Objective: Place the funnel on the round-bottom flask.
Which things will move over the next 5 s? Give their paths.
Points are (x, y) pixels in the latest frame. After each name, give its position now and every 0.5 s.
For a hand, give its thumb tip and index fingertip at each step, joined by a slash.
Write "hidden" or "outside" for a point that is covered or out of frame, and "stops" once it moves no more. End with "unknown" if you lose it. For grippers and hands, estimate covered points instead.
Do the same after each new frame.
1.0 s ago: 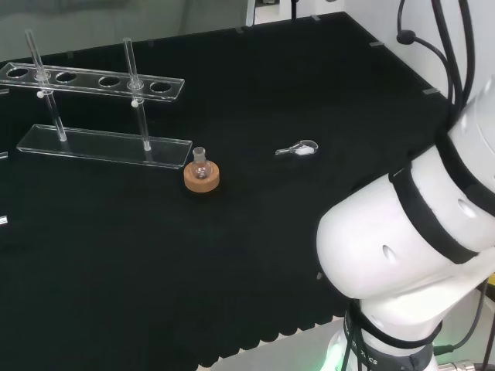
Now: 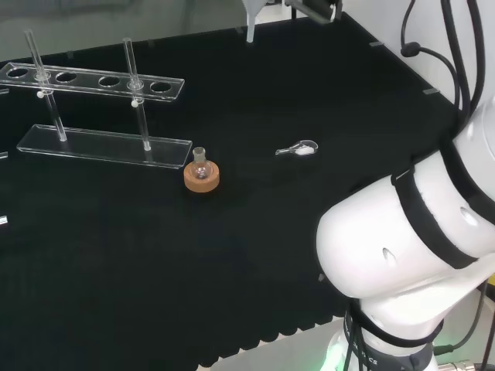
translucent plastic funnel: (253, 9) (239, 21) (224, 23) (214, 56) (207, 87) (200, 94) (191, 117) (191, 123) (193, 121) (194, 119) (195, 117)
white and black robot hand: (282, 2)/(217, 0) (264, 19)/(201, 0) (247, 25)/(187, 0) (237, 63)/(177, 33) (229, 98)/(170, 66) (224, 105)/(163, 74) (214, 127)/(155, 98) (213, 133)/(156, 106) (214, 131)/(157, 105) (215, 129)/(159, 103) (215, 127)/(159, 101)

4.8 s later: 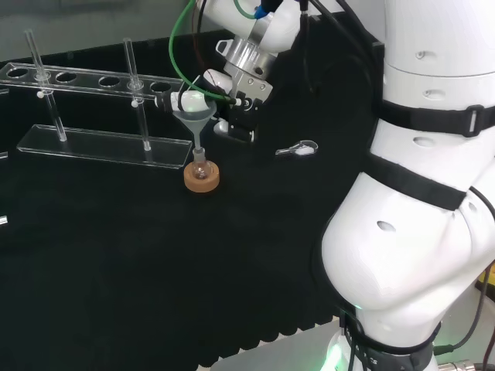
translucent plastic funnel: (195, 118) (195, 116) (195, 114) (192, 117) (192, 125) (193, 129) (191, 132) (187, 134) (183, 137) stops
white and black robot hand: (215, 128)/(159, 102) (215, 125)/(159, 100) (214, 123)/(158, 99) (211, 126)/(155, 101) (212, 133)/(156, 107) (214, 137)/(159, 111) (216, 138)/(162, 113) (218, 138)/(165, 115) (220, 139)/(169, 117) (223, 135)/(169, 111) (241, 111)/(183, 79)

